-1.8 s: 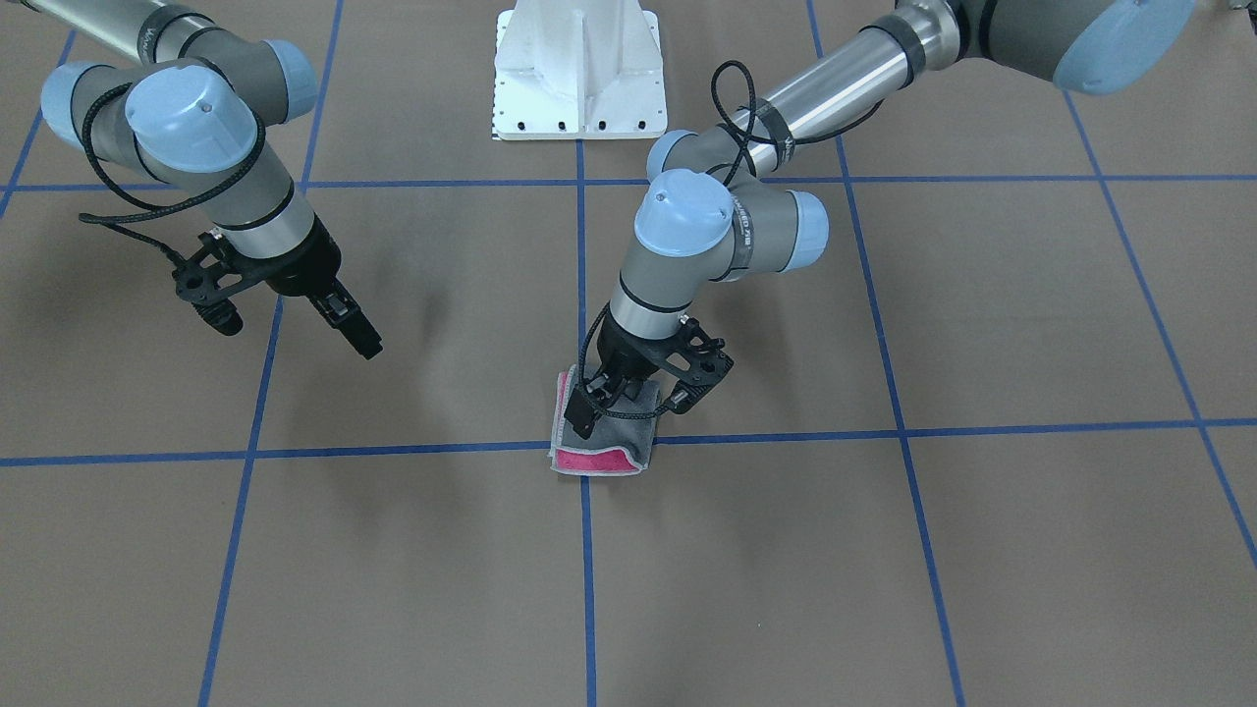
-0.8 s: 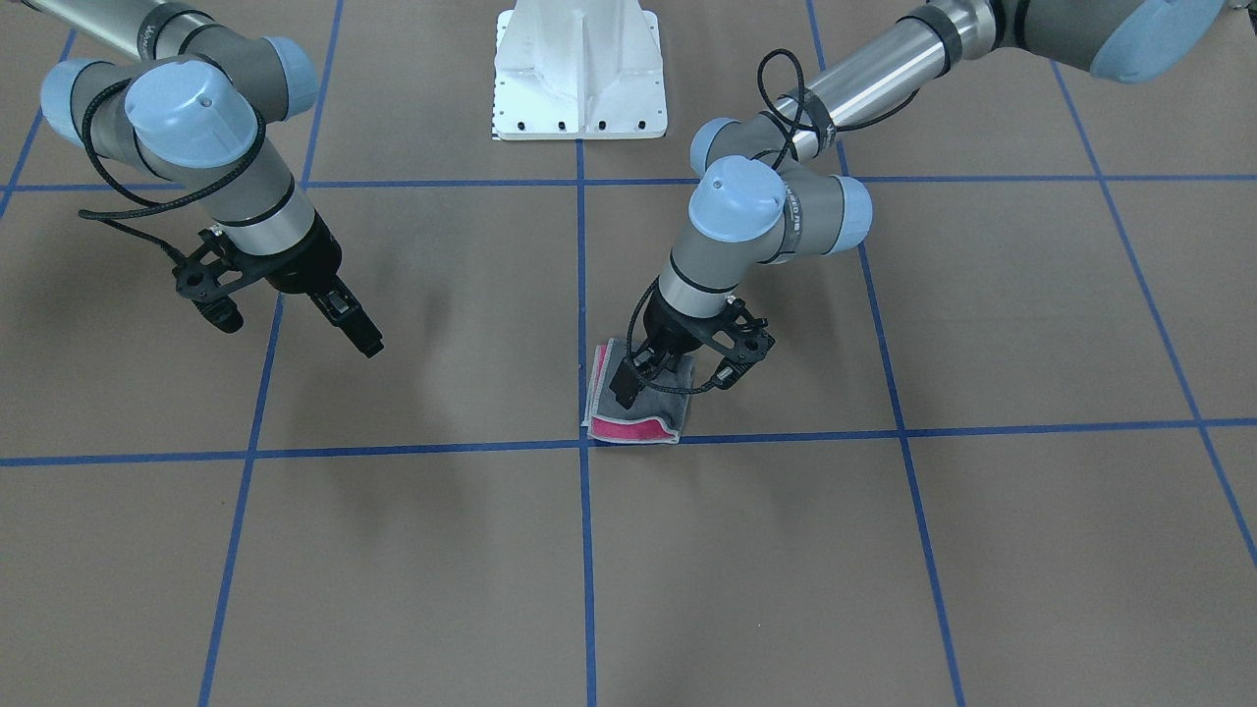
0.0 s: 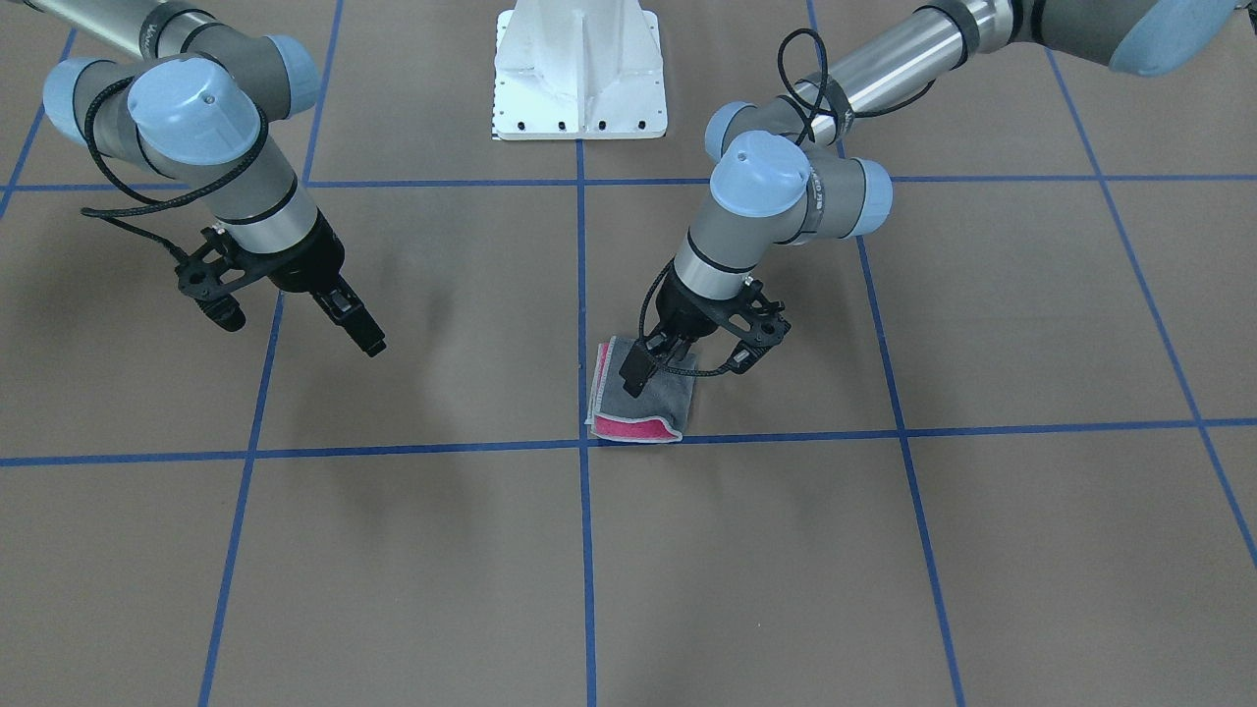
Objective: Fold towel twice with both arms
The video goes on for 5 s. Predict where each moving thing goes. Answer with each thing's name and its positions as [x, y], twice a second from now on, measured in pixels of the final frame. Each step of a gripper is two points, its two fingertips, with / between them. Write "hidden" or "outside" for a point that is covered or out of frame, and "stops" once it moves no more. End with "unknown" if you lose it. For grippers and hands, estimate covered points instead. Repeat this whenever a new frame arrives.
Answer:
robot's left gripper: [673, 360]/[631, 393] [684, 370]/[643, 404] [700, 368]/[660, 403] [715, 362]/[676, 398] [720, 380]/[685, 409] [713, 397]/[680, 420] [710, 407]/[670, 431] [676, 428]/[641, 452] [677, 416]/[658, 431] [680, 398]/[663, 414] [679, 401]/[662, 417]
robot's right gripper: [377, 349]/[339, 305] [377, 349]/[339, 305] [378, 349]/[340, 305] [391, 349]/[352, 305] [397, 349]/[357, 306] [394, 350]/[355, 307] [366, 367]/[324, 325] [351, 375]/[308, 334] stops

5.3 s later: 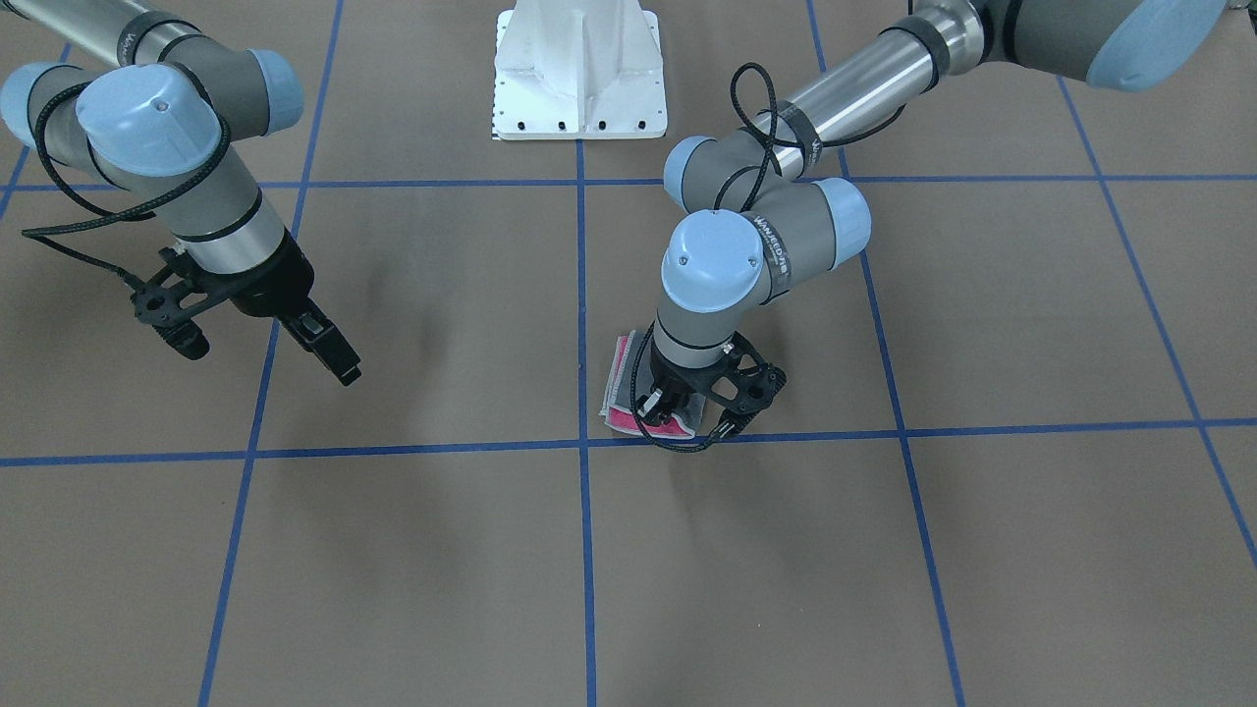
robot's left gripper: [678, 404]/[661, 420] [675, 410]/[661, 423] [665, 417]/[665, 418] [664, 424]/[663, 424] [673, 441]/[665, 449] [697, 444]/[651, 487] [713, 450]/[661, 494] [851, 416]/[789, 440] [1058, 355]/[983, 352] [1255, 316]/[1174, 308] outside
robot's right gripper: [351, 377]/[308, 335] [351, 377]/[308, 335] [351, 378]/[309, 335] [350, 377]/[308, 335] [350, 377]/[308, 334] [350, 376]/[308, 334] [338, 382]/[294, 340] [257, 398]/[197, 362] [116, 391]/[36, 371] outside outside

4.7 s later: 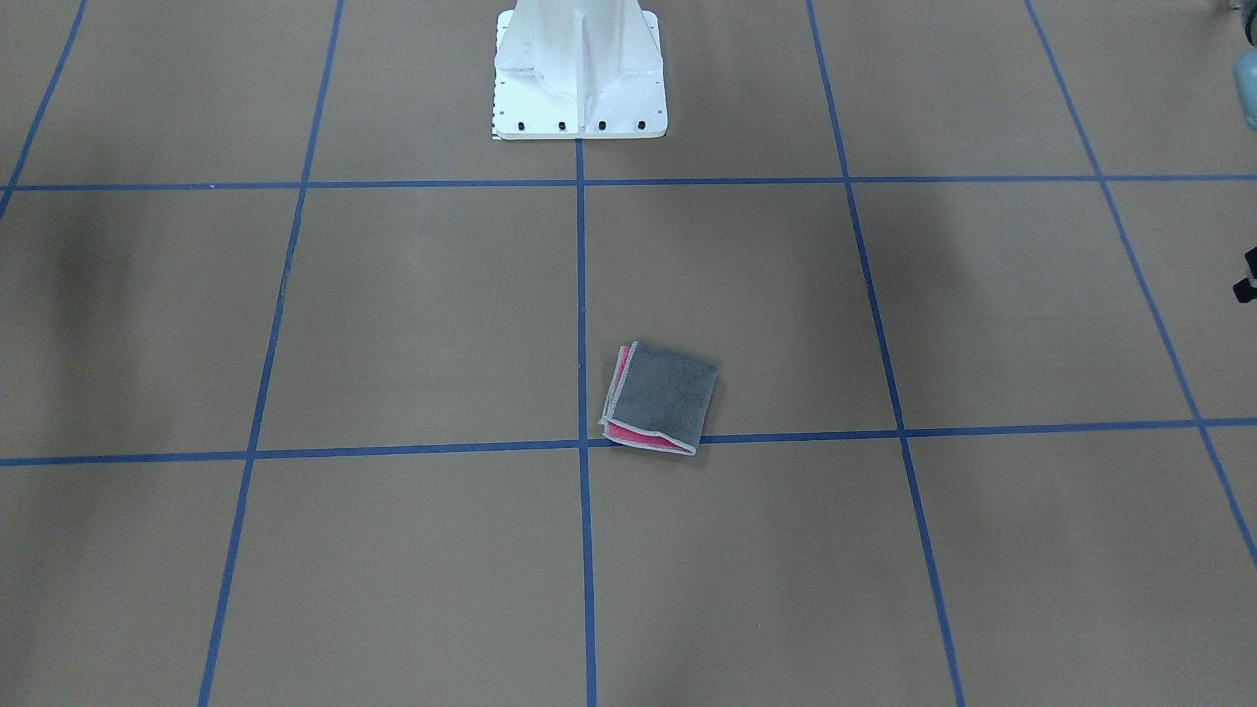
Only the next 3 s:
robot's left gripper: outside/[1241, 297] outside outside outside outside outside outside

